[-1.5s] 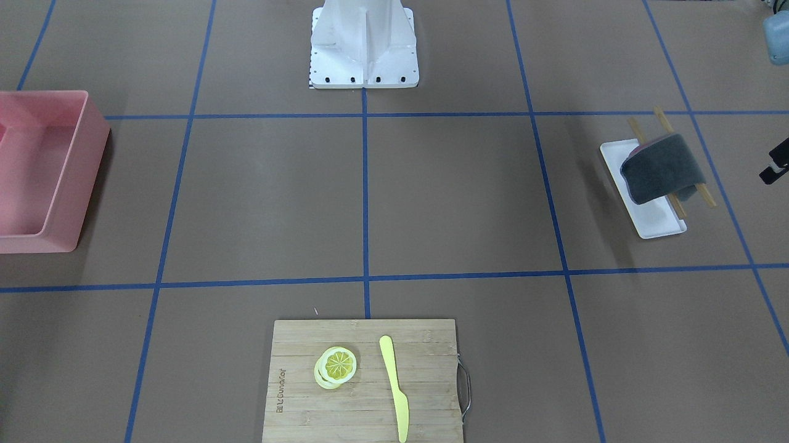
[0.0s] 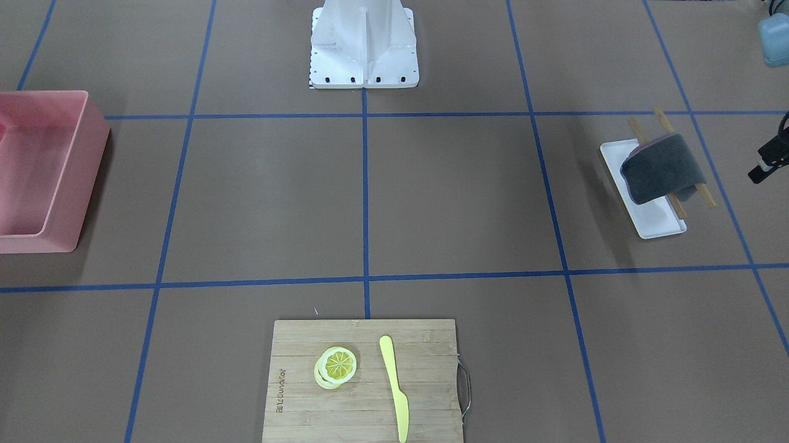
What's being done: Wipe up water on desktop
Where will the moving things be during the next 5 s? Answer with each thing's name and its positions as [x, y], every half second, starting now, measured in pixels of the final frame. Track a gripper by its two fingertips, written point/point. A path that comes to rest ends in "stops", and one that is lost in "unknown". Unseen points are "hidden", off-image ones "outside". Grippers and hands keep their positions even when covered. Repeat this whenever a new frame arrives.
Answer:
dark grey cloth: [662, 169] [662, 169] [662, 169] [662, 169] [662, 169] [659, 166] [654, 161] [652, 154] [653, 144] [632, 148] [582, 167]
robot's left gripper: outside/[755, 180] [782, 182]/[740, 177] [763, 177]/[723, 172] [722, 167]/[689, 169] [706, 172]/[672, 177] [696, 168]/[666, 174] [688, 159]/[666, 163] [688, 146]/[671, 150] [676, 136]/[676, 136] [676, 120]/[675, 120] [639, 142]/[639, 142]

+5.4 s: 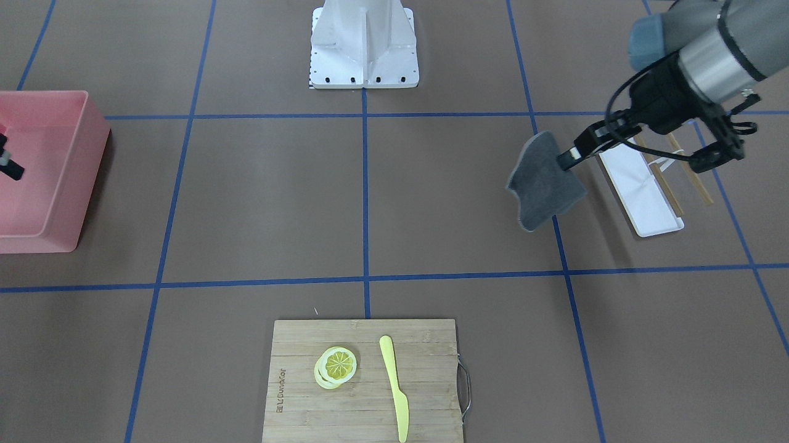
dark grey cloth: [544, 182] [444, 187] [344, 191] [321, 187] [318, 181] [315, 175] [326, 160] [342, 141] [317, 143] [257, 163] [227, 178]
robot's left gripper: [560, 164]/[560, 164] [414, 180]/[414, 180] [331, 172]/[331, 172] [311, 159]/[310, 159] [307, 153]/[307, 154] [306, 152]/[306, 152] [330, 143]/[304, 149] [455, 148]/[419, 153] [605, 184]/[568, 186] [671, 202]/[630, 203] [719, 209]/[673, 209]
robot's right gripper: [20, 176]/outside [170, 154]/[121, 181] [295, 135]/[248, 164] [326, 141]/[281, 167] [318, 149]/[288, 166] [309, 156]/[306, 158] [315, 152]/[312, 153] [347, 129]/[345, 130] [355, 120]/[353, 120] [291, 144]/[289, 144] [195, 159]/[193, 158]

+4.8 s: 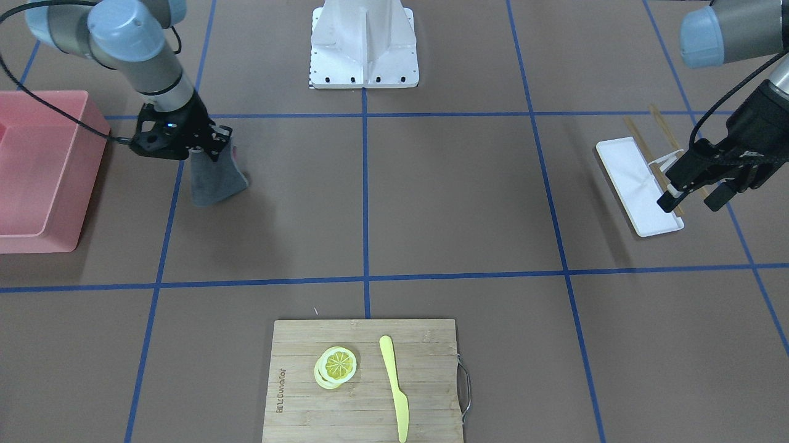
dark grey cloth: [217, 176] [246, 183] [275, 191] [245, 197] [191, 200] [184, 203] [177, 205] [84, 180] [25, 156] [10, 142] [23, 163]
robot's left gripper: [707, 208]/[662, 209] [754, 210]/[705, 209] outside/[752, 212] outside/[771, 213] outside/[786, 207] outside outside stops
robot's right gripper: [215, 157]/[213, 157] [233, 162]/[231, 161] [326, 167]/[324, 166] [224, 178]/[221, 177] [233, 177]/[231, 177] [307, 172]/[305, 172] [188, 185]/[185, 185] [91, 169]/[88, 168] outside outside outside

